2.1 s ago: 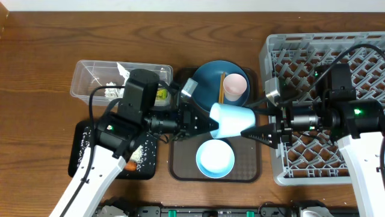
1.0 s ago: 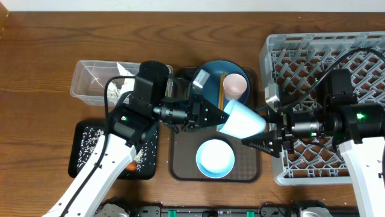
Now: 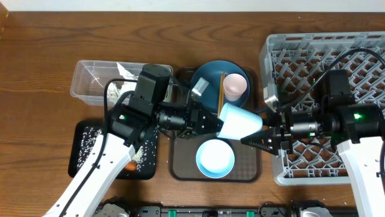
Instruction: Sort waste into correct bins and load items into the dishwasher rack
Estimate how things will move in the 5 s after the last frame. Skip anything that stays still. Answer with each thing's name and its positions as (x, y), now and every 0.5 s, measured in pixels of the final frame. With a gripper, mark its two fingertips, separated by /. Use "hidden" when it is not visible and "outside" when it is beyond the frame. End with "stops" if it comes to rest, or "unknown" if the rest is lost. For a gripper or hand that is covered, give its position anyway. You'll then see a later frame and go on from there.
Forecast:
light blue cup: (239, 122) (237, 123) (240, 116) (270, 83) (298, 82) (293, 100) (294, 105) (296, 109) (292, 113) stops
robot's left gripper: (225, 129)/(226, 129) (222, 133)/(222, 133) (221, 144)/(223, 143) (193, 128)/(210, 124) (180, 123)/(205, 117) (175, 121)/(201, 115) (175, 121)/(201, 115) (175, 121)/(201, 115) (175, 121)/(201, 115) (175, 121)/(201, 115) (177, 112)/(203, 106)
robot's right gripper: (242, 137)/(243, 119) (241, 135)/(242, 117) (245, 128)/(247, 110) (269, 93)/(285, 87) (294, 90)/(315, 91) (287, 102)/(306, 103) (289, 104)/(308, 106) (291, 110)/(310, 112) (285, 111)/(315, 114) (286, 107)/(316, 111) (285, 108)/(318, 112)

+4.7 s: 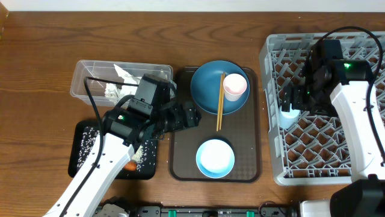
pink cup: (235, 87) (235, 87) (235, 87) (235, 87) (235, 87) (231, 84) (203, 98) (198, 133) (212, 125) (216, 97) (222, 108)
robot's left gripper: (175, 119)/(202, 113) (187, 101)/(210, 96) (215, 82)/(237, 78) (216, 82)/(232, 79) (225, 84)/(229, 84) (226, 76)/(227, 76) (184, 92)/(184, 92) (165, 130)/(166, 131) (220, 125)/(221, 125) (199, 88)/(199, 87) (216, 105)/(216, 105)
robot's right gripper: (285, 107)/(318, 111) (285, 108)/(318, 112) (285, 108)/(318, 112) (285, 108)/(318, 112) (285, 108)/(318, 112) (285, 108)/(318, 112) (285, 108)/(318, 112) (284, 103)/(317, 107) (271, 117)/(301, 119) (268, 130)/(287, 118) (257, 139)/(265, 114)

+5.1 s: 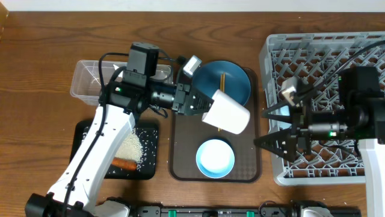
pink cup: (226, 113) (227, 115) (227, 116) (229, 117) (230, 117) (229, 116) (229, 116) (231, 115) (231, 114) (236, 134) (230, 129)
robot's left gripper: (219, 107)/(219, 107) (220, 108)/(220, 108) (220, 108)/(220, 108) (222, 110)/(222, 110) (223, 112)/(224, 112) (225, 121)/(225, 121) (225, 123)/(226, 123) (226, 122)/(227, 122) (227, 122)/(228, 122) (226, 136)/(227, 136) (224, 126)/(224, 126)
robot's right gripper: (254, 142)/(261, 116) (244, 150)/(246, 118) (239, 146)/(241, 117) (235, 141)/(236, 115) (235, 135)/(236, 118) (232, 129)/(236, 114) (232, 127)/(236, 113) (234, 125)/(239, 112) (235, 123)/(240, 110) (238, 108)/(245, 95) (243, 116)/(254, 103)

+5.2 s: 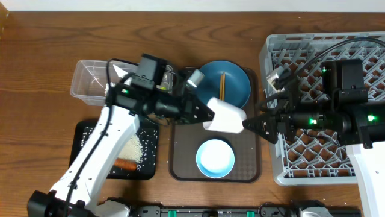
pink cup: (224, 116) (222, 115) (223, 116) (229, 122) (229, 122) (229, 118) (232, 116) (270, 122) (307, 143) (306, 144) (300, 145)
robot's left gripper: (215, 116)/(216, 116) (215, 116)/(215, 115) (217, 118)/(217, 117) (223, 124)/(223, 124) (223, 123)/(224, 122) (225, 128)/(227, 128) (215, 117)/(218, 116) (189, 104)/(204, 100) (177, 101)/(199, 97) stops
robot's right gripper: (243, 124)/(256, 107) (240, 134)/(249, 110) (234, 139)/(239, 116) (235, 136)/(237, 118) (235, 136)/(238, 118) (234, 129)/(239, 111) (237, 126)/(243, 109) (276, 127)/(295, 125) (304, 145)/(327, 149) (298, 145)/(320, 150) (291, 144)/(311, 149)

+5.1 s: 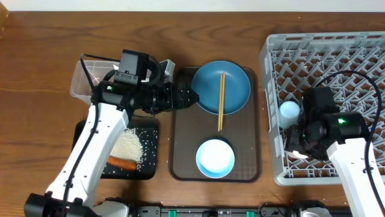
light blue bowl: (215, 159) (215, 159) (215, 159) (215, 159) (215, 159) (215, 159) (217, 160) (226, 163) (250, 148) (312, 81) (355, 36)
robot's right gripper: (291, 144)/(311, 149) (283, 144)/(317, 153) (273, 129)/(306, 135) (260, 135)/(276, 135) (227, 145)/(237, 142) (228, 152)/(238, 149) (230, 153)/(230, 153) (241, 159)/(241, 159) (261, 143)/(261, 143) (342, 81)/(342, 81) (384, 43)/(384, 43)

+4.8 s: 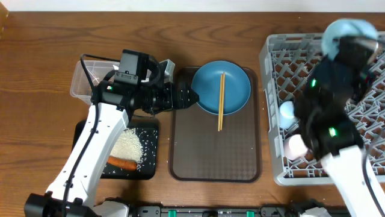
light blue bowl: (350, 41) (349, 41) (322, 49) (309, 58) (307, 68) (307, 72) stops
robot's right gripper: (376, 53)/(376, 53) (366, 43)/(366, 43) (330, 47)/(331, 46) (309, 55)/(315, 52) (295, 64)/(314, 52) (287, 57)/(305, 44) (311, 46)/(345, 40) (254, 75)/(280, 67) (222, 91)/(238, 92) (223, 98)/(228, 99) (224, 100)/(228, 101)

